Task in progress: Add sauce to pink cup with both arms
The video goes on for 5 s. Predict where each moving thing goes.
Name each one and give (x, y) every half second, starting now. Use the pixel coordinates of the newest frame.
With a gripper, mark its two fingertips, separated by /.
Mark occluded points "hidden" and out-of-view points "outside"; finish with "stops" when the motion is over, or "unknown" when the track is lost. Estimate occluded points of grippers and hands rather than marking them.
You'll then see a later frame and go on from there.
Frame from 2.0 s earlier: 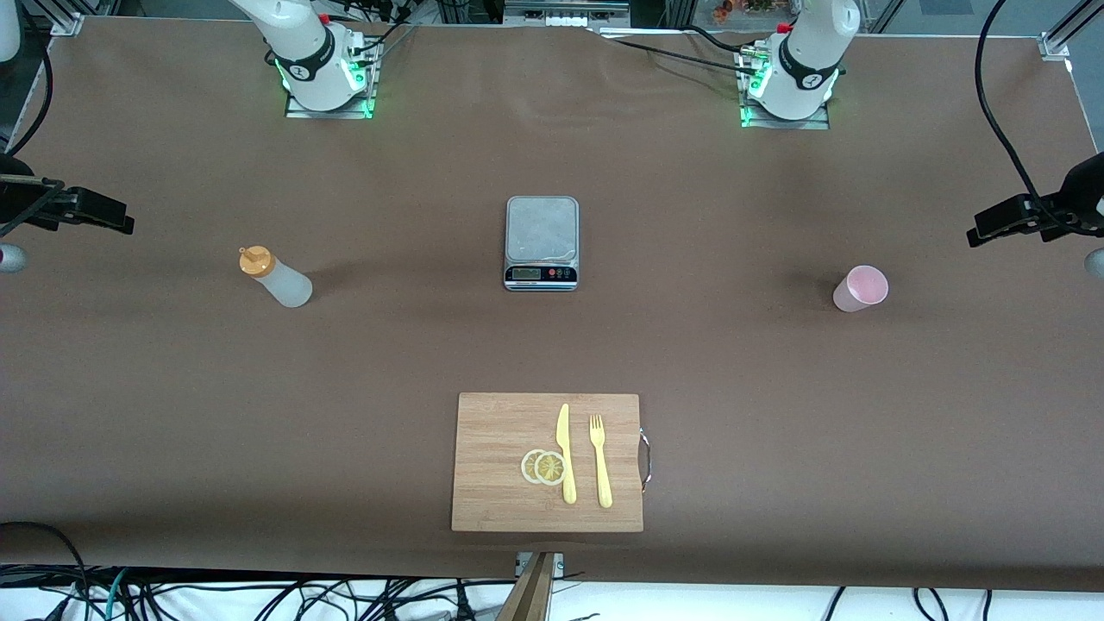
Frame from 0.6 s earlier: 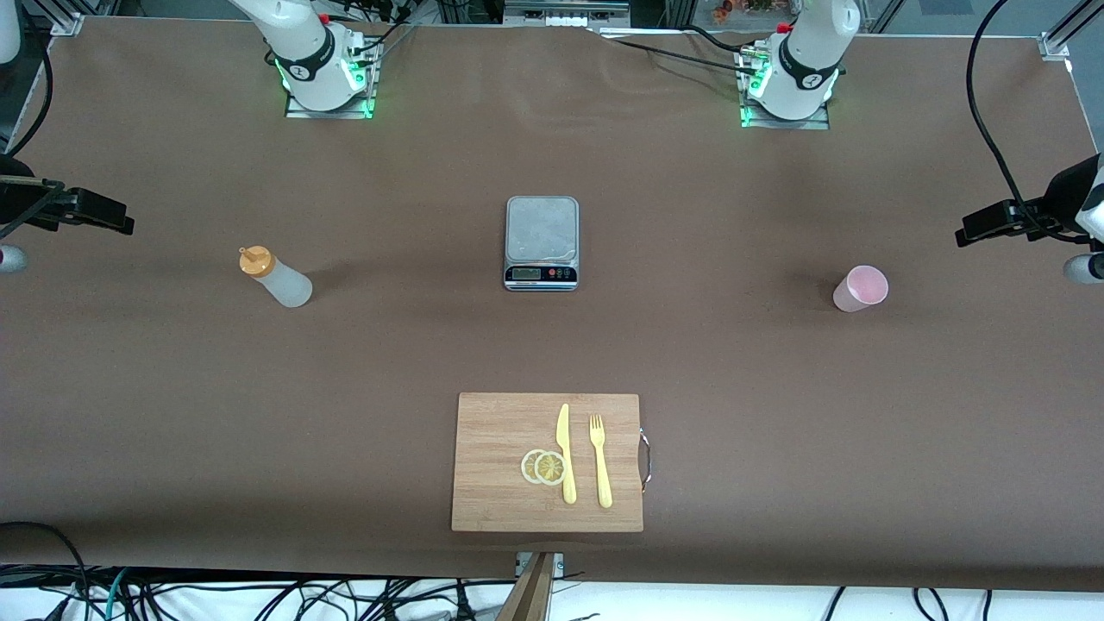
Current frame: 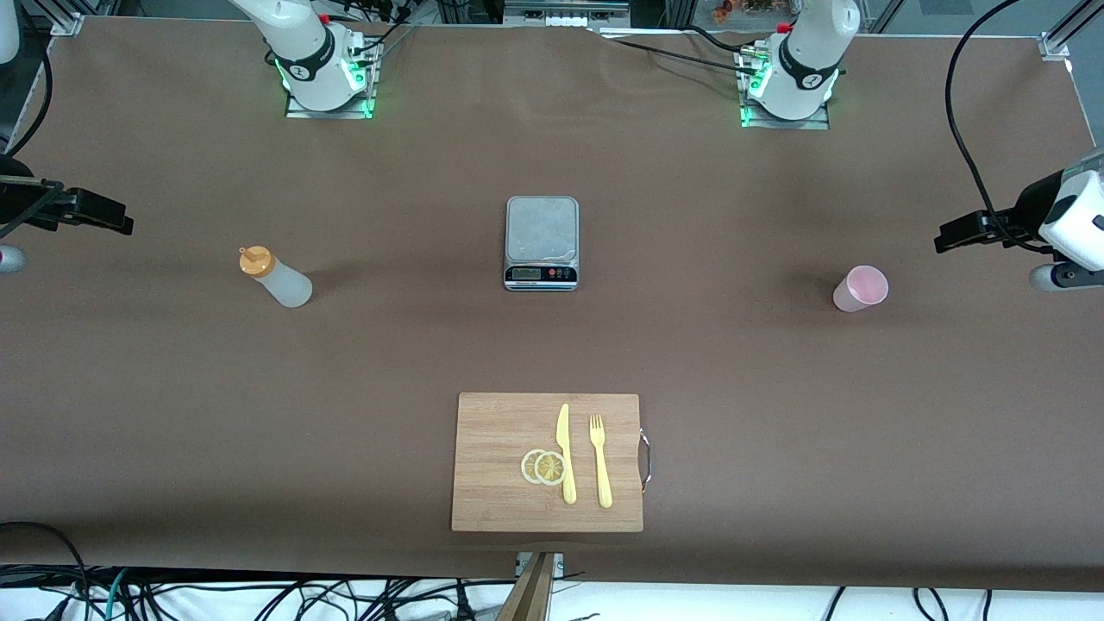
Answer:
robot's left gripper: (940, 245)/(1001, 240) (934, 244)/(995, 239) (929, 248)/(988, 242) (923, 250)/(981, 244) (909, 253)/(963, 247) (910, 256)/(959, 251) (872, 255)/(922, 251) (874, 261)/(923, 257) (875, 279)/(922, 274) (876, 288)/(918, 283) (869, 285)/(901, 281)

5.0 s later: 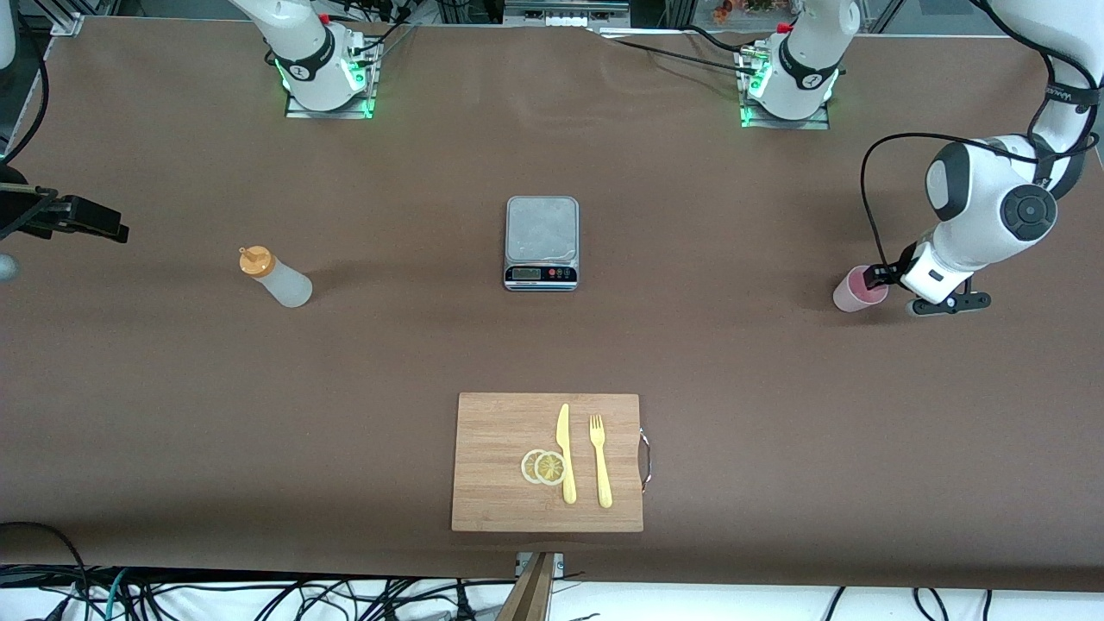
pink cup: (861, 288) (840, 290) (788, 279) (653, 245) (558, 212) (547, 218) stops
robot's left gripper: (869, 285)/(901, 281) (854, 288)/(856, 288) (811, 280)/(813, 280) (664, 241)/(666, 240) (566, 209)/(568, 209) (554, 213)/(556, 212) (552, 219)/(560, 217) (545, 234)/(583, 219) (589, 258)/(635, 238) (759, 320)/(811, 300) (895, 344)/(947, 327)
robot's right gripper: (52, 231)/(121, 236) (51, 231)/(121, 236) (49, 231)/(120, 236) (44, 231)/(114, 236) (44, 231)/(113, 237) (42, 231)/(111, 237) (66, 243)/(132, 248) (66, 244)/(133, 248) (74, 261)/(135, 239) (116, 287)/(151, 247) (176, 304)/(188, 257)

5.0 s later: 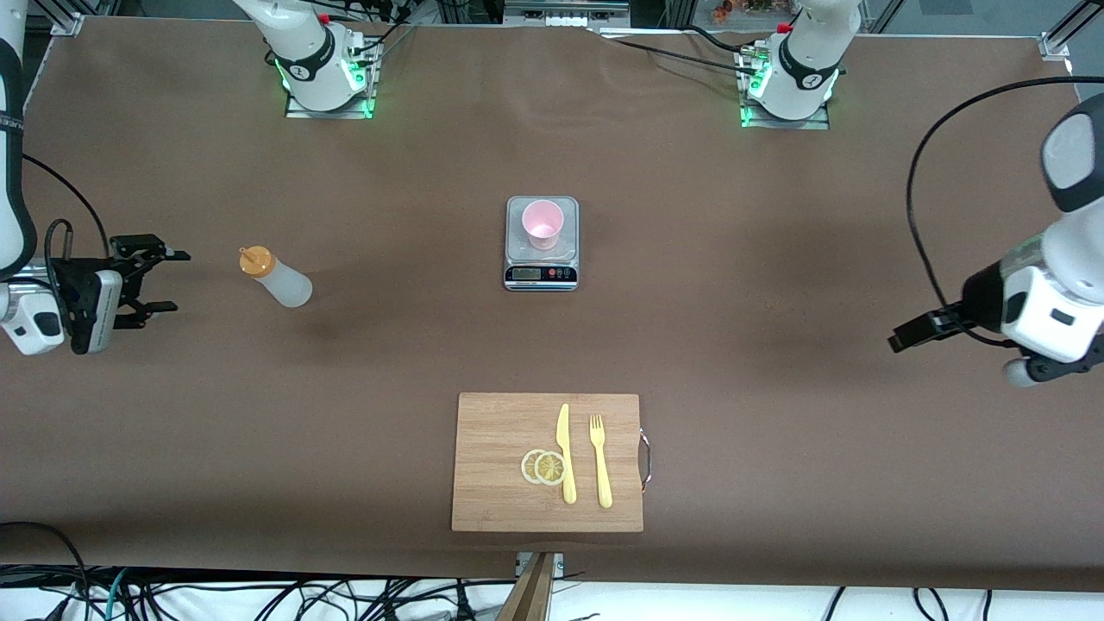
sauce bottle with orange cap: (278, 278) (278, 278) (278, 278) (278, 278) (284, 283) (293, 291) (295, 293) (341, 286) (388, 276) (417, 264) (440, 252)
robot's left gripper: (895, 344)/(947, 327) (955, 329)/(1010, 315) (970, 272)/(1034, 259) (964, 211)/(1032, 199) (949, 215)/(1013, 205) (943, 222)/(1006, 211) stops
robot's right gripper: (176, 304)/(188, 257) (222, 295)/(221, 246) (244, 291)/(242, 244) (270, 303)/(270, 258) (299, 301)/(298, 266) (313, 298)/(311, 274) (315, 304)/(312, 285) (359, 300)/(356, 280) (396, 292)/(394, 272) (433, 275)/(432, 256) (450, 265)/(449, 245)

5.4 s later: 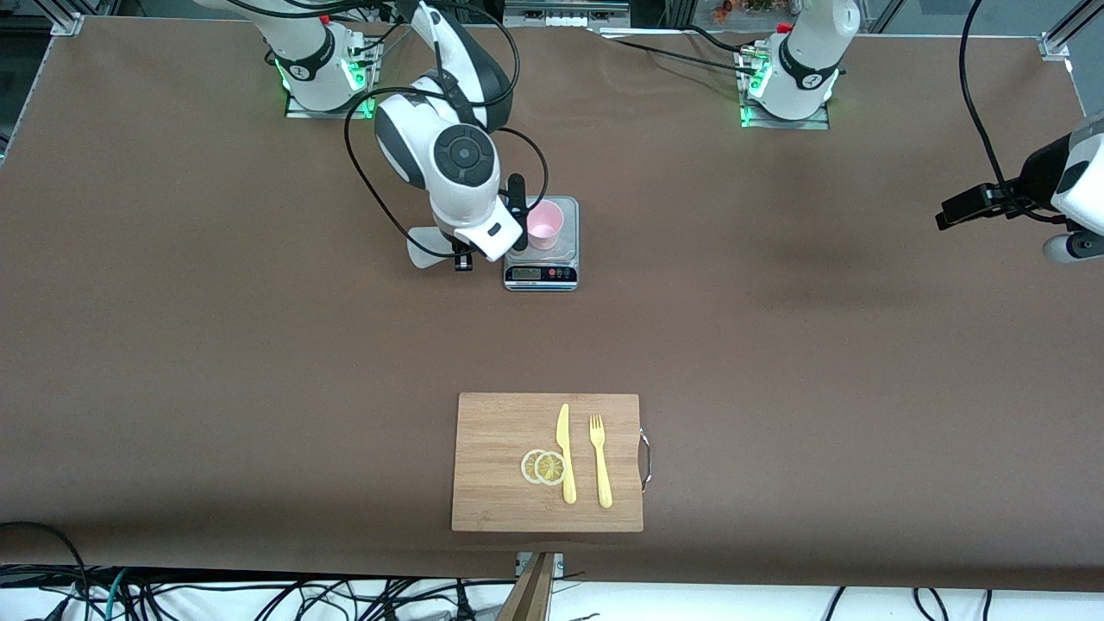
sauce bottle with orange cap: (457, 243) (462, 238) (462, 234) (469, 230) (468, 228) (471, 225) (472, 220) stops
robot's right gripper: (460, 258)/(460, 239) (461, 255)/(460, 236) (456, 250)/(455, 232) (461, 246)/(460, 227) (455, 245)/(455, 226) (457, 242)/(457, 224) (456, 235)/(455, 217) stops

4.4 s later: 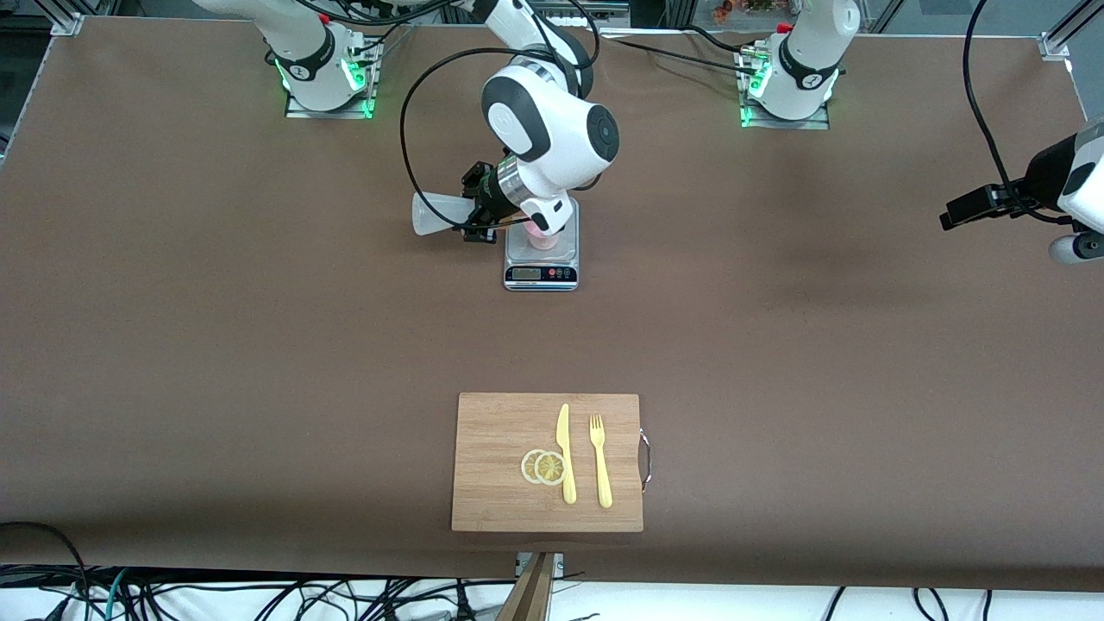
sauce bottle with orange cap: (471, 214) (476, 214) (475, 213) (474, 213) (474, 221) (458, 250) (417, 283) (377, 301) (339, 307) (302, 313) (289, 308)
robot's right gripper: (455, 231)/(455, 212) (460, 231)/(460, 212) (461, 229)/(460, 211) (459, 230)/(459, 211) (461, 237)/(461, 218) (464, 262)/(463, 242) (424, 300)/(421, 280) (377, 325)/(371, 306) (339, 331)/(334, 313) (323, 321)/(318, 303) (310, 313)/(307, 295)

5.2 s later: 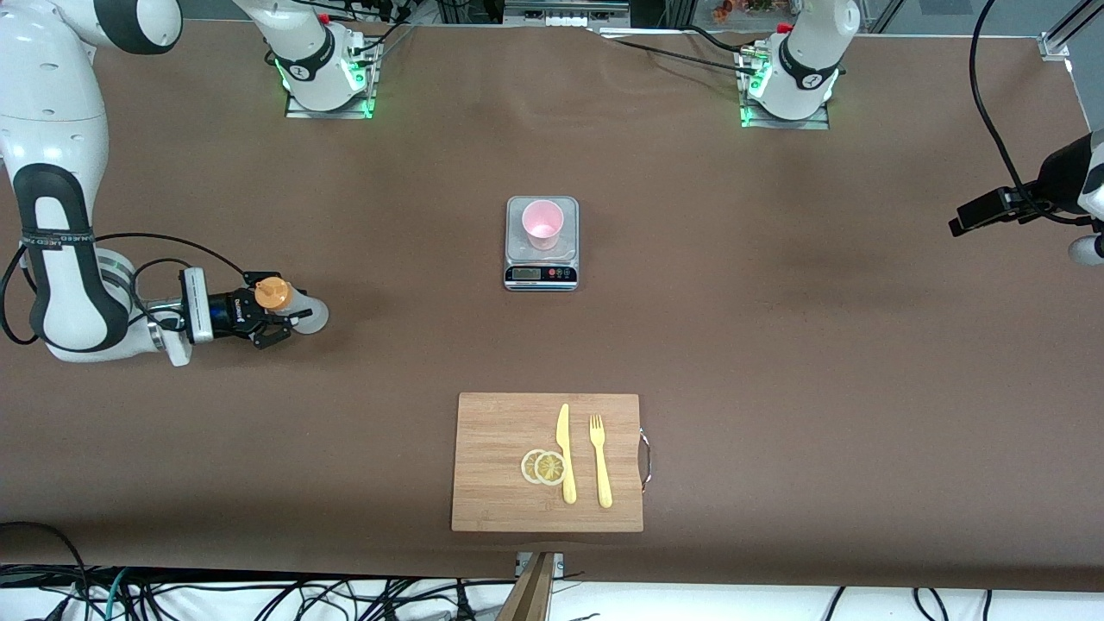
robot's right gripper: (313, 310)/(309, 292) (312, 307)/(309, 289) (315, 308)/(312, 292) (312, 320)/(307, 285) (295, 338)/(290, 293) (261, 349)/(257, 300) (232, 352)/(227, 300) (219, 340)/(219, 287) (190, 311)/(213, 266) (176, 286)/(215, 257) (157, 243)/(209, 231)

